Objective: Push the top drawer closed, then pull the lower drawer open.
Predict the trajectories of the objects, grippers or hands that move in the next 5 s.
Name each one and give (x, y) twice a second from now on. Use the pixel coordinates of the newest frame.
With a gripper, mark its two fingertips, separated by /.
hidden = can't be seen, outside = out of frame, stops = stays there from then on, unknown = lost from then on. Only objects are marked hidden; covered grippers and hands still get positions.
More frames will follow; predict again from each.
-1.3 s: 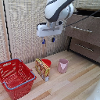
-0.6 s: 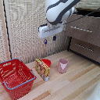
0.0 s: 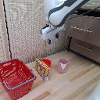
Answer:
brown fabric drawer: (83, 29) (83, 29) (83, 29) (83, 29) (83, 29) (83, 29) (83, 29) (83, 29) (83, 29) (83, 29) (86, 27)
gripper: (57, 38)/(50, 42) (59, 36)/(54, 42) (61, 35)/(57, 42) (63, 33)/(59, 41) (67, 30)/(64, 40) (71, 30)/(69, 39) (76, 27)/(73, 36) (81, 24)/(78, 33) (83, 25)/(82, 34) (83, 26)/(82, 33) (86, 26)/(86, 28)

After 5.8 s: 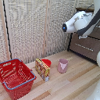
brown fabric drawer: (85, 47) (85, 47) (85, 47) (85, 47) (85, 47) (85, 47) (85, 47) (85, 47) (85, 47) (85, 48) (83, 49)
gripper: (94, 24)/(94, 26) (93, 24)/(93, 26) (87, 24)/(86, 31) (82, 30)/(80, 38) (81, 37)/(79, 45) (84, 42)/(82, 49) (87, 43)/(84, 50) (87, 44)/(85, 50) (84, 46)/(84, 48) (83, 47)/(83, 48) (79, 48)/(79, 49)

